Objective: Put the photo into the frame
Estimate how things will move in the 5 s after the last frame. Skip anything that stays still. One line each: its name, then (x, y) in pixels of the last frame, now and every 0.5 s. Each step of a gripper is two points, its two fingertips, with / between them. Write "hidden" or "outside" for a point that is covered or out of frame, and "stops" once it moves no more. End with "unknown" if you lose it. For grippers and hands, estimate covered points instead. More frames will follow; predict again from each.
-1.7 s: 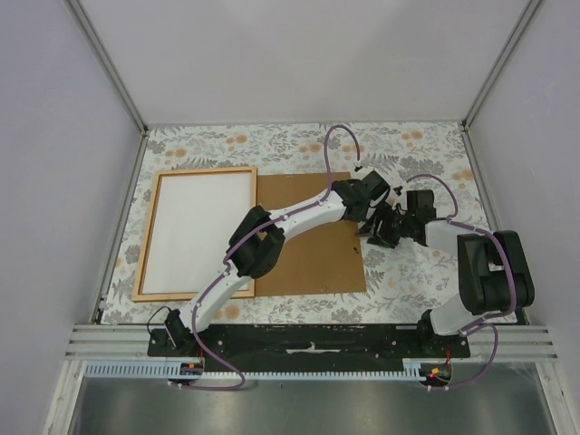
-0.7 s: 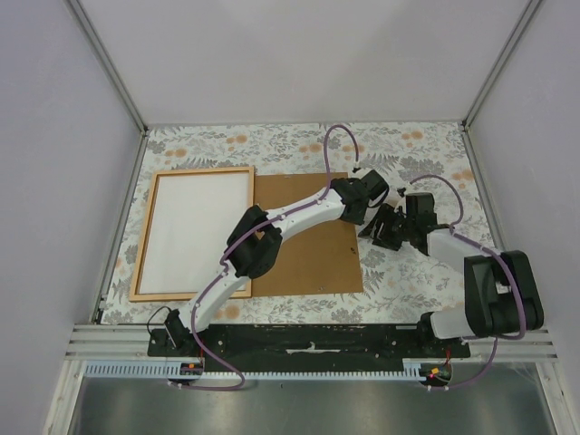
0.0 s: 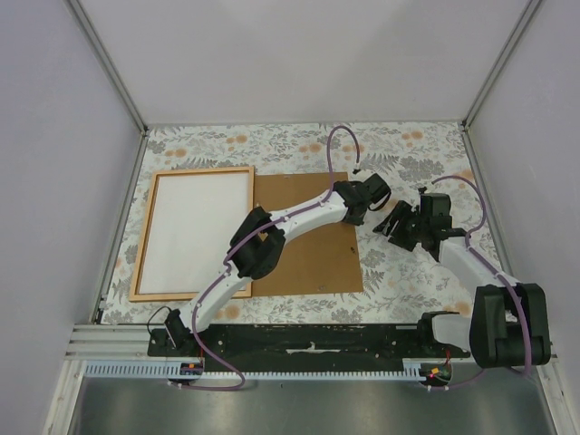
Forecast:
wooden picture frame: (198, 231) (198, 231) (196, 231) (192, 231) (187, 231) (182, 232) stops
brown backing board: (304, 231) (304, 231) (302, 230) (299, 229) (294, 229) (288, 229) (286, 228) (286, 228) (286, 228) (291, 228) (296, 228)
robot's left gripper: (343, 217)/(350, 219) (348, 218)/(348, 218) (348, 218)/(348, 218) (346, 217)/(346, 217) (339, 216)/(339, 216) (333, 215)/(333, 215) (328, 213)/(328, 213) (281, 201)/(292, 202) (259, 221)/(270, 221) (252, 221)/(263, 221) (249, 217)/(264, 217)
robot's right gripper: (374, 230)/(388, 239) (373, 231)/(386, 240) (355, 239)/(367, 246) (349, 238)/(360, 245) (342, 238)/(353, 244) (336, 237)/(346, 243) (333, 236)/(343, 242) (340, 210)/(354, 214) (330, 212)/(344, 213) (337, 212)/(341, 212) (349, 212)/(349, 212)

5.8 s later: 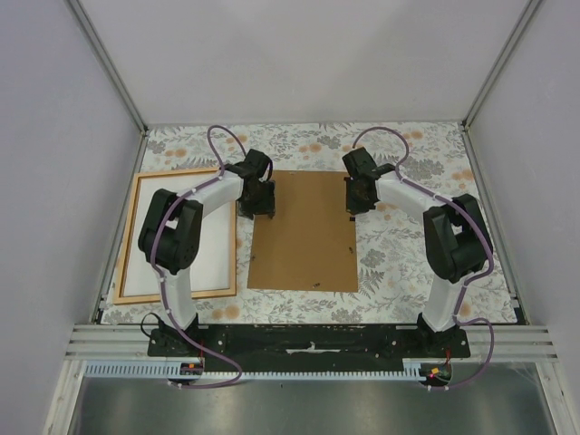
wooden picture frame: (180, 232) (180, 232) (180, 232) (180, 232) (167, 233) (153, 232) (153, 232) (153, 232) (153, 232) (154, 232) (165, 232)
brown backing board: (304, 228) (310, 228) (306, 223) (290, 218) (272, 221) (256, 224) (252, 220) (249, 221) (267, 224) (299, 220) (323, 209)
robot's left gripper: (254, 218)/(271, 217) (262, 217)/(278, 216) (259, 216)/(274, 215) (263, 212)/(278, 212) (274, 209)/(288, 209) (284, 207)/(297, 206) (275, 193)/(290, 192) (239, 187)/(256, 185) (217, 205)/(232, 205) (203, 221)/(219, 221) (212, 223)/(220, 223)
robot's right gripper: (354, 212)/(354, 212) (342, 216)/(362, 220) (337, 202)/(351, 210) (329, 181)/(334, 192) (317, 183)/(317, 197) (306, 191)/(306, 207) (290, 183)/(289, 199) (272, 199)/(274, 203) (287, 214)/(287, 214) (331, 205)/(331, 205) (353, 200)/(353, 200)

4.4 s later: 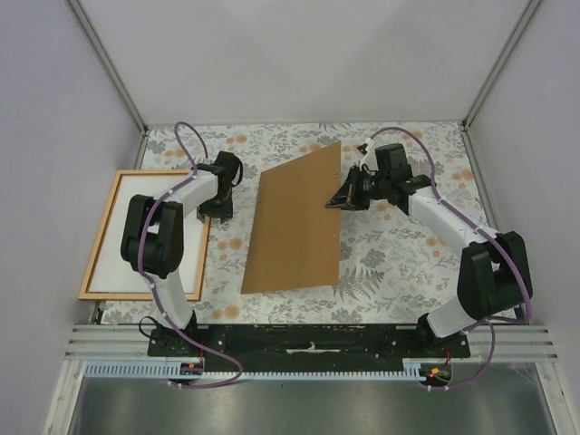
wooden picture frame: (153, 232) (158, 232) (226, 236) (288, 242) (290, 242) (288, 244) stops
brown backing board: (296, 221) (318, 212) (360, 184) (386, 158) (330, 202) (294, 219) (288, 227) (285, 233) (284, 236) (283, 237) (284, 241)
robot's left gripper: (204, 221)/(220, 221) (210, 223)/(219, 223) (278, 226)/(282, 225) (317, 204)/(333, 198) (227, 187)/(244, 178) (212, 241)/(218, 236) (216, 239)/(220, 236) (218, 237)/(222, 234) stops
robot's right gripper: (327, 206)/(327, 206) (349, 201)/(349, 201) (387, 175)/(387, 175) (409, 149)/(409, 149) (359, 185)/(359, 185) (327, 201)/(327, 201) (319, 207)/(319, 207) (317, 214)/(317, 214) (319, 218)/(319, 218) (316, 219)/(316, 219) (313, 221)/(325, 227)

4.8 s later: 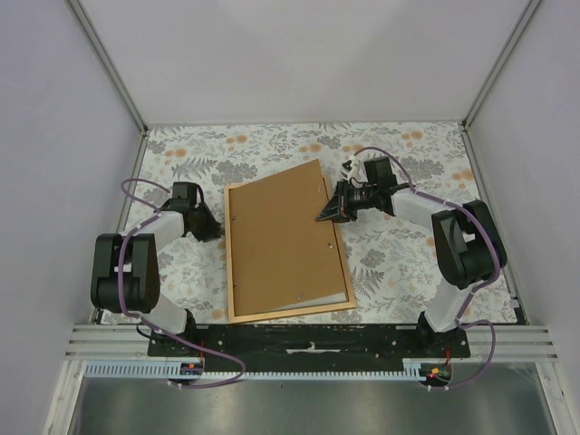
robot's left gripper: (221, 235)/(224, 233) (221, 235)/(225, 232) (223, 235)/(228, 232) (275, 238)/(281, 238) (287, 252)/(293, 251) stops
robot's right gripper: (316, 220)/(317, 221) (325, 212)/(346, 215) (331, 227)/(350, 226) (335, 253)/(354, 252) (332, 260)/(349, 258) (337, 265)/(352, 263) (347, 260)/(347, 260) (335, 247)/(355, 245) (320, 207)/(341, 207) (324, 208)/(344, 210) (337, 207)/(337, 207)

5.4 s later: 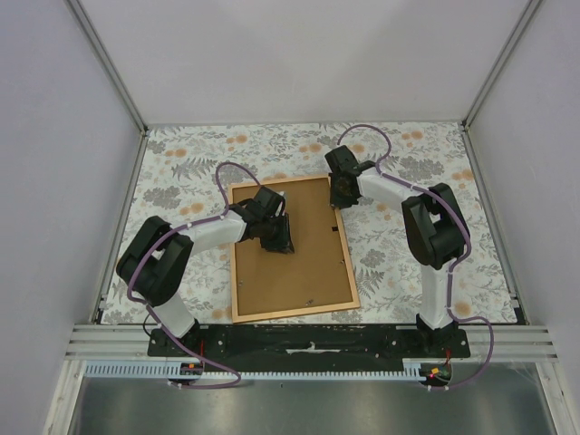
wooden picture frame: (289, 246) (286, 245) (285, 245) (285, 246) (285, 246) (298, 236) (307, 232) (309, 227) (308, 225) (307, 222) (310, 220)
brown backing board: (289, 246) (286, 245) (285, 245) (285, 246) (285, 246) (298, 236) (307, 232) (309, 227) (308, 225) (307, 222) (310, 220)
robot's left gripper: (287, 251)/(293, 251) (242, 213)/(259, 212) (224, 212)/(244, 213) (226, 212)/(234, 212) (228, 212)/(232, 212) (233, 233)/(254, 235) (232, 254)/(252, 256) (239, 255)/(257, 258) (245, 251)/(250, 252) (244, 246)/(248, 246) (245, 235)/(249, 235)
robot's right gripper: (337, 207)/(337, 207) (337, 208)/(337, 208) (336, 209)/(336, 209) (337, 210)/(337, 210) (338, 211)/(338, 211) (356, 208)/(356, 208) (363, 206)/(363, 206) (364, 199)/(364, 199) (364, 199)/(364, 199) (365, 198)/(365, 198) (370, 203)/(370, 203)

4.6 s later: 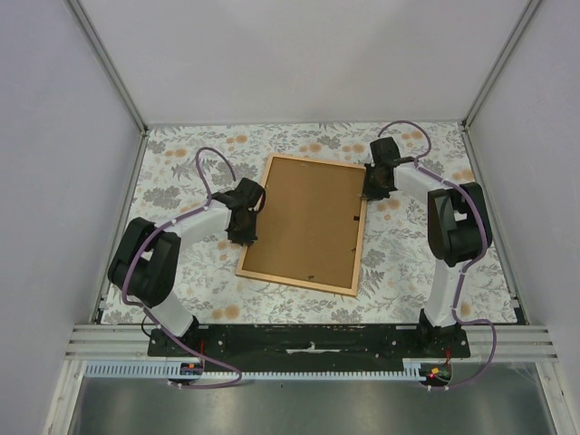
wooden picture frame: (307, 222) (311, 220) (304, 239) (295, 248) (295, 248) (296, 229) (311, 216) (312, 230) (309, 228) (307, 225) (305, 223)
brown backing board: (307, 222) (311, 220) (304, 239) (295, 248) (295, 248) (296, 229) (311, 216) (312, 230) (309, 228) (307, 225) (305, 223)
robot's left gripper: (244, 243)/(248, 243) (245, 231)/(249, 230) (241, 208)/(262, 204) (236, 264)/(256, 249) (239, 305)/(254, 284) (236, 269)/(238, 265) (237, 221)/(242, 220) (238, 220)/(243, 220) (238, 219)/(242, 218) (236, 217)/(241, 216) (235, 224)/(251, 223)
robot's right gripper: (365, 199)/(365, 199) (372, 206)/(372, 206) (367, 230)/(367, 230) (356, 233)/(360, 236) (353, 208)/(368, 217) (355, 196)/(371, 203) (356, 190)/(376, 194) (362, 196)/(385, 199) (370, 206)/(379, 207) (377, 207)/(377, 207) (374, 207)/(374, 207)

